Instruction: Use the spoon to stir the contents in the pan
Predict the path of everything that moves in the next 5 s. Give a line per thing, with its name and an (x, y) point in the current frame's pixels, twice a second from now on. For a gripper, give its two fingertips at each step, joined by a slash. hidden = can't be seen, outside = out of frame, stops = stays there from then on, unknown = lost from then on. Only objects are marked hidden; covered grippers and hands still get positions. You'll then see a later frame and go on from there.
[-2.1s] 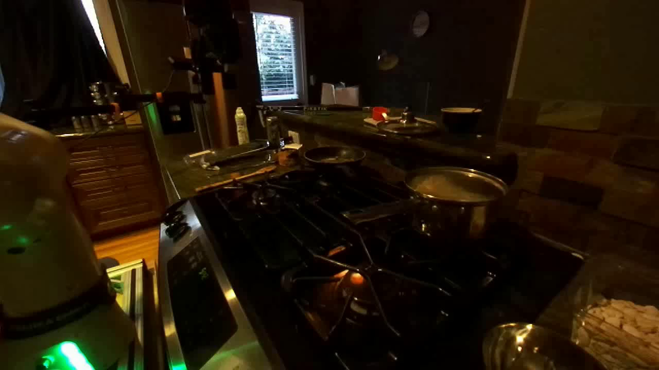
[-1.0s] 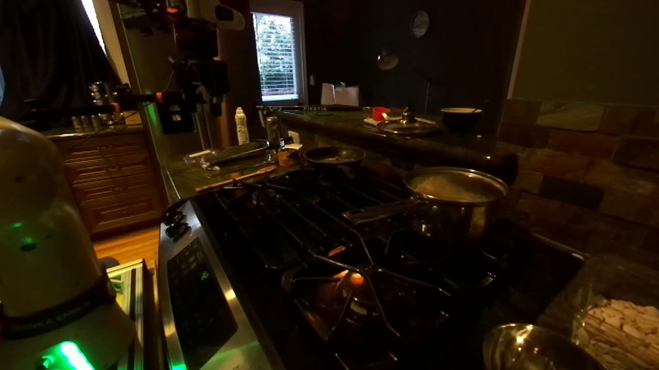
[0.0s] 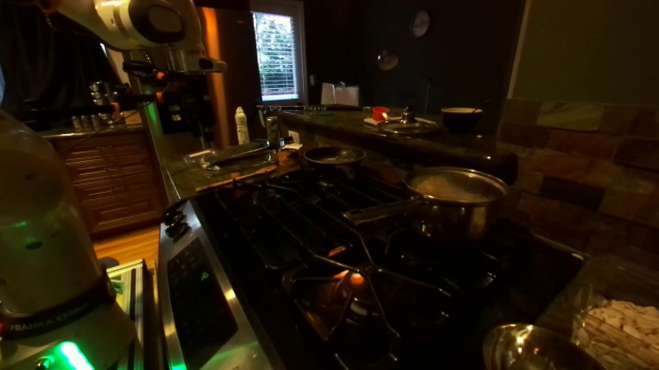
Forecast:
gripper: (211, 141)/(199, 137) (212, 140)/(201, 136) (216, 145)/(204, 140) (226, 159)/(215, 152) (233, 171)/(222, 165) (245, 176)/(237, 173) (251, 176)/(249, 175) (253, 176)/(248, 174) (250, 179)/(241, 174) (250, 179)/(237, 173) (251, 172)/(236, 168)

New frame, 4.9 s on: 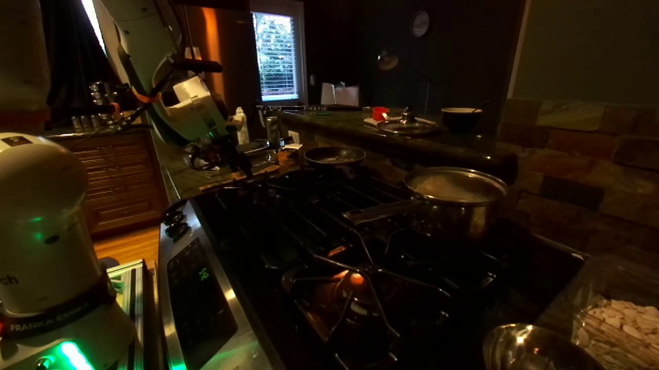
wooden spoon: (242, 178) (243, 178) (244, 178) (244, 177) (242, 176) (241, 164) (245, 139) (248, 128) (272, 119) (293, 131) (303, 143)
gripper: (251, 175)/(236, 170) (252, 170)/(237, 166) (252, 175)/(240, 172) (249, 176)/(246, 175) (246, 175)/(244, 174) (246, 167)/(243, 166) (250, 135)/(247, 135) (252, 129)/(249, 129) (282, 123)/(280, 124) (304, 132)/(302, 133) (311, 141)/(308, 143)

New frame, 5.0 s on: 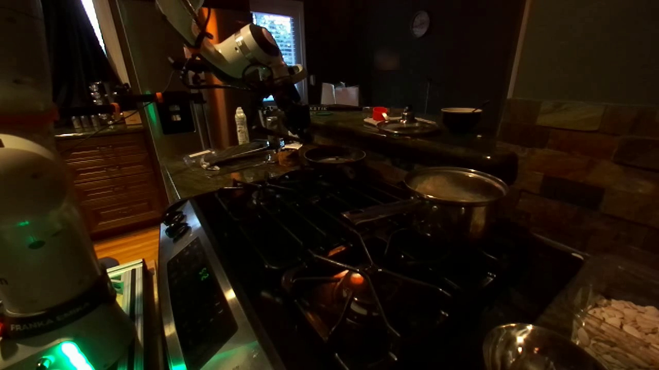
wooden spoon: (303, 143) (308, 151) (309, 156) (306, 155) (304, 155) (301, 151) (296, 145) (292, 141) (289, 142) (288, 145) (292, 149)
gripper: (311, 141)/(308, 143) (320, 149)/(318, 151) (322, 152)/(320, 154) (322, 154)/(320, 156) (317, 153)/(314, 155) (309, 149)/(306, 151) (305, 145)/(302, 147) (297, 142)/(293, 144) (293, 145)/(290, 147) (293, 147)/(290, 149) (297, 151)/(294, 153)

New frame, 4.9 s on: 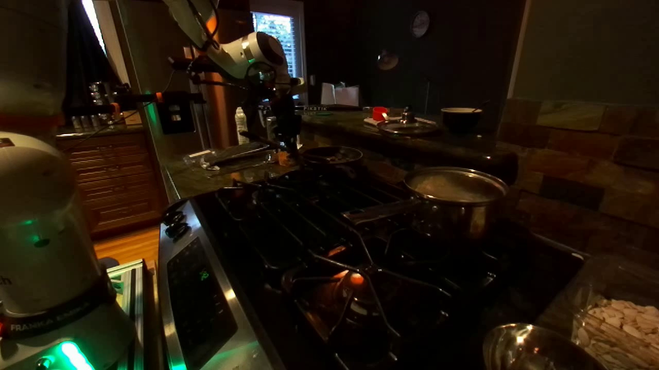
gripper: (296, 150)/(293, 152) (303, 151)/(301, 152) (314, 150)/(312, 151) (311, 154)/(309, 156) (302, 151)/(300, 153) (291, 149)/(288, 151) (285, 147)/(283, 149) (289, 148)/(287, 150) (298, 151)/(296, 153) (308, 152)/(307, 153) (311, 152)/(311, 153)

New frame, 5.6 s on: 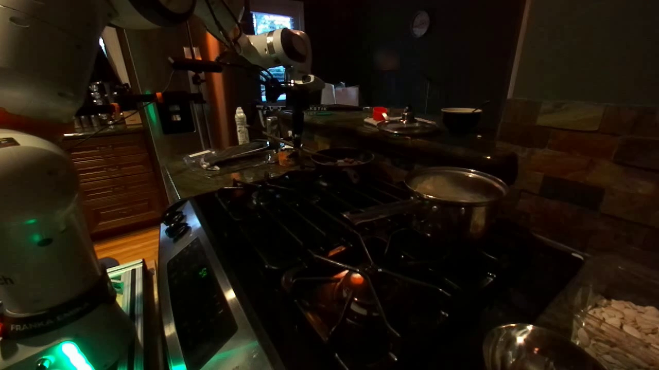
wooden spoon: (299, 147) (295, 144) (298, 137) (300, 138) (295, 144) (290, 145) (286, 144) (282, 138) (275, 129) (267, 140) (263, 161)
gripper: (298, 147)/(298, 148) (292, 143)/(292, 143) (297, 134)/(297, 134) (299, 141)/(299, 140) (295, 147)/(295, 146) (290, 144)/(290, 144) (286, 144)/(286, 144) (283, 144)/(283, 143) (285, 132)/(284, 131) (269, 140)/(267, 139) (271, 165)/(269, 163)

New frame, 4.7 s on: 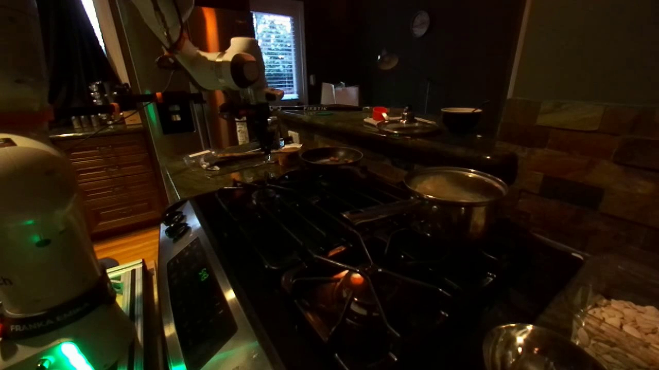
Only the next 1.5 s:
wooden spoon: (263, 151) (263, 169) (261, 173) (259, 175)
gripper: (269, 154)/(266, 152) (269, 171)/(268, 170) (263, 174)/(261, 173) (270, 160)/(265, 157)

